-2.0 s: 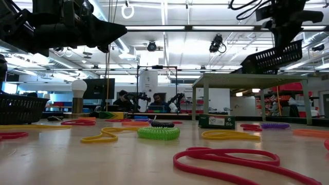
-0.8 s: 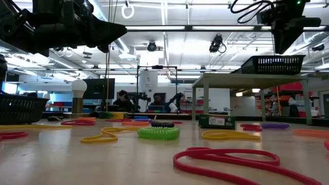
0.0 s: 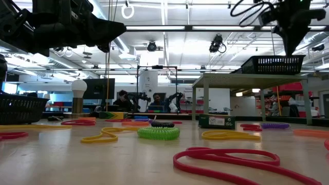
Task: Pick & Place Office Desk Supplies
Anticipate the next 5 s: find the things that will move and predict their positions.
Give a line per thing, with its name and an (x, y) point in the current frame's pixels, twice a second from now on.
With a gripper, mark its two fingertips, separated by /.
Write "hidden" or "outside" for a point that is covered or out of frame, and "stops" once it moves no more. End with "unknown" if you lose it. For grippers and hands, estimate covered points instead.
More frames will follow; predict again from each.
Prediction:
black slotted plastic basket: (20, 109) (20, 109) (20, 109) (20, 109) (20, 109) (21, 109) (30, 108) (107, 75) (167, 66) (170, 70) (173, 67)
robot's left gripper: (126, 28)/(124, 26) (126, 28)/(124, 26) (126, 29)/(124, 27) (129, 41)/(128, 39) (95, 72)/(94, 70) (31, 90)/(37, 88) (19, 105)/(20, 105) (111, 60)/(110, 60) (147, 71)/(146, 72) (150, 72)/(149, 72) (152, 65)/(148, 68)
robot's right gripper: (289, 57)/(288, 57) (287, 60)/(287, 60) (282, 53)/(282, 53) (236, 36)/(236, 36) (231, 28)/(230, 28) (228, 28)/(228, 28) (228, 27)/(228, 27) (227, 29)/(227, 30) (208, 22)/(207, 24) (194, 53)/(191, 52) (194, 51)/(194, 51)

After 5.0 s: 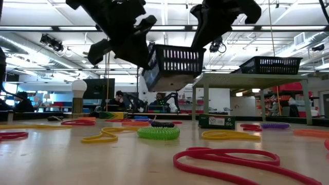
black slotted plastic basket: (173, 67) (180, 41) (194, 50) (209, 60) (217, 67) stops
robot's left gripper: (152, 65)/(148, 68) (127, 51)/(123, 54) (119, 57)/(118, 56) (117, 59)/(116, 58) stops
robot's right gripper: (194, 51)/(194, 51) (198, 19)/(198, 19) (220, 42)/(220, 42) (228, 57)/(228, 57) (227, 58)/(225, 56) (222, 45)/(222, 45) (217, 63)/(217, 63) (231, 64)/(231, 64) (234, 60)/(235, 60) (235, 51)/(236, 51) (219, 62)/(220, 62)

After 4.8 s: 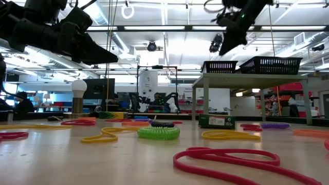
robot's right gripper: (220, 56)/(220, 56) (227, 55)/(227, 55) (216, 64)/(216, 64) (217, 64)/(217, 64) (234, 53)/(234, 53) (253, 62)/(253, 62) (249, 61)/(249, 61) (248, 64)/(248, 64) (241, 57)/(241, 57) (239, 72)/(239, 72) (233, 71)/(233, 71)

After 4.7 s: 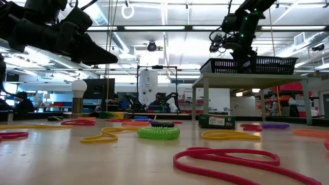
orange rubber band: (312, 133) (312, 133) (312, 133) (312, 133) (312, 133) (312, 133) (275, 83) (254, 65) (241, 54) hidden hidden
robot's left gripper: (117, 60)/(116, 58) (117, 60)/(117, 58) (119, 60)/(119, 59) (128, 72)/(128, 72) (130, 72)/(130, 72) (130, 72)/(130, 72) (127, 76)/(127, 76) (128, 75)/(128, 74) stops
robot's right gripper: (235, 72)/(235, 72) (233, 64)/(234, 64) (235, 37)/(235, 38) (233, 37)/(233, 38) (269, 76)/(268, 80) (308, 136)/(309, 135) (273, 78)/(273, 78) (238, 29)/(238, 29) (239, 66)/(239, 66) (239, 64)/(243, 63) (225, 36)/(225, 36)

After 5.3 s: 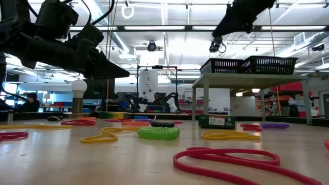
red spiral hair tie: (327, 145) (327, 145) (327, 145) (327, 145) hidden (244, 45) (253, 44) (263, 59) (259, 56) (256, 54) (265, 66)
robot's right gripper: (212, 36)/(212, 36) (218, 50)/(218, 51) (260, 85)/(257, 88) outside/(321, 138) (308, 135)/(304, 135) (244, 30)/(244, 31) (255, 35)/(256, 35) (265, 60)/(265, 60) (261, 55)/(265, 54) (260, 47)/(260, 47) (266, 61)/(268, 61)

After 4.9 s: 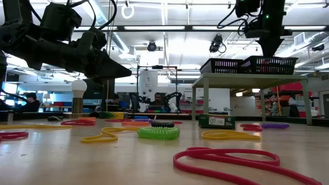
robot's left gripper: (131, 74)/(131, 73) (131, 74)/(131, 73) (131, 73)/(131, 73) (131, 73)/(130, 72) (129, 71)/(129, 71) (128, 65)/(128, 65) (137, 80)/(137, 80) (122, 91)/(124, 93) (123, 108)/(127, 111) (120, 112)/(122, 114) (128, 101)/(128, 101)
robot's right gripper: (267, 62)/(268, 62) (259, 56)/(267, 56) (253, 58)/(265, 60) (258, 54)/(272, 57) (244, 41)/(248, 43) (213, 32)/(214, 33) (215, 35)/(215, 36) (215, 35)/(215, 35) (214, 31)/(214, 32) stops

